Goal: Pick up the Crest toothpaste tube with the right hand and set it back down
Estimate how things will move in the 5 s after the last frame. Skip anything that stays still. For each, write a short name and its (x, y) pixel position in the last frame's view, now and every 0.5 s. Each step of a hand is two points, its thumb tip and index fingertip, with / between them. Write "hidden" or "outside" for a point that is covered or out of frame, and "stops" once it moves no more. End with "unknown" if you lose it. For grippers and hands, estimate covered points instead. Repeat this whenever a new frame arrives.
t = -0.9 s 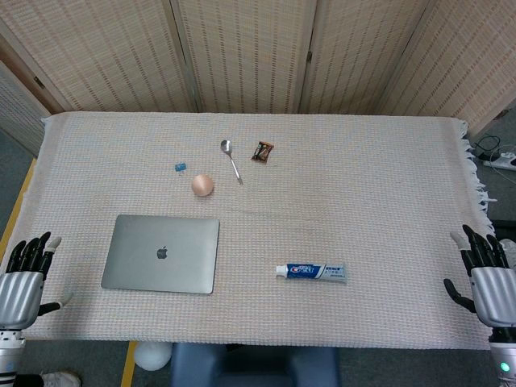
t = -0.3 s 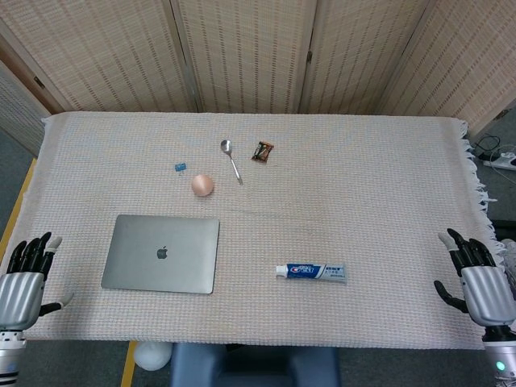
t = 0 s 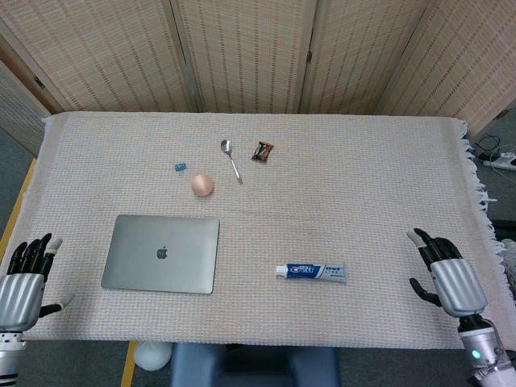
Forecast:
Crest toothpaste tube: (312, 272) (312, 272) (312, 272) (306, 266) (306, 266) (305, 265) (305, 265) (302, 260) (278, 248) (253, 241) (240, 241)
left robot hand: (74, 295)/(62, 239) (72, 295)/(60, 239) (72, 296)/(59, 240) (73, 297)/(60, 240) (72, 297)/(60, 240) (70, 297)/(57, 242) (69, 297)/(56, 243) (91, 283)/(81, 227) (141, 263)/(131, 204) (178, 256)/(167, 196) (196, 258)/(184, 198)
right robot hand: (411, 279)/(408, 232) (356, 282)/(341, 235) (330, 280)/(310, 238) (321, 270)/(301, 229) (309, 281)/(287, 249) (303, 275)/(289, 255) (301, 273)/(289, 258) (296, 268)/(285, 253) (274, 256)/(263, 241) (250, 249)/(240, 232) (236, 249)/(227, 230)

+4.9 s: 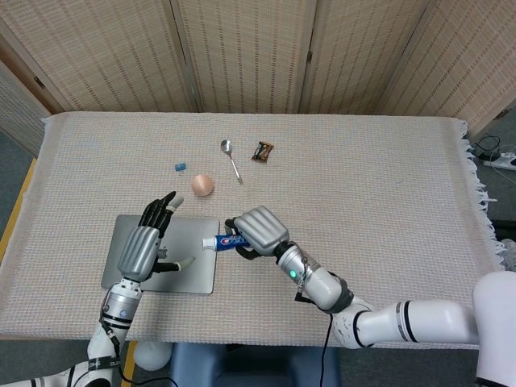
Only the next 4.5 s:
Crest toothpaste tube: (240, 240) (237, 243) (236, 246) (236, 248) (236, 250) (237, 252) (237, 253) (255, 245) (285, 233) (306, 234)
left robot hand: (194, 258)/(183, 198) (202, 256)/(190, 198) (205, 254)/(192, 198) (202, 251)/(188, 197) (197, 249)/(182, 196) (193, 246)/(178, 194) (193, 242)/(183, 196) (182, 243)/(174, 198) (162, 247)/(153, 198) (151, 250)/(143, 202)
right robot hand: (237, 248)/(227, 230) (234, 251)/(224, 233) (232, 253)/(223, 235) (232, 255)/(222, 236) (230, 258)/(221, 238) (230, 259)/(220, 240) (229, 260)/(220, 241) (248, 252)/(239, 233) (278, 240)/(271, 223) (299, 239)/(292, 224)

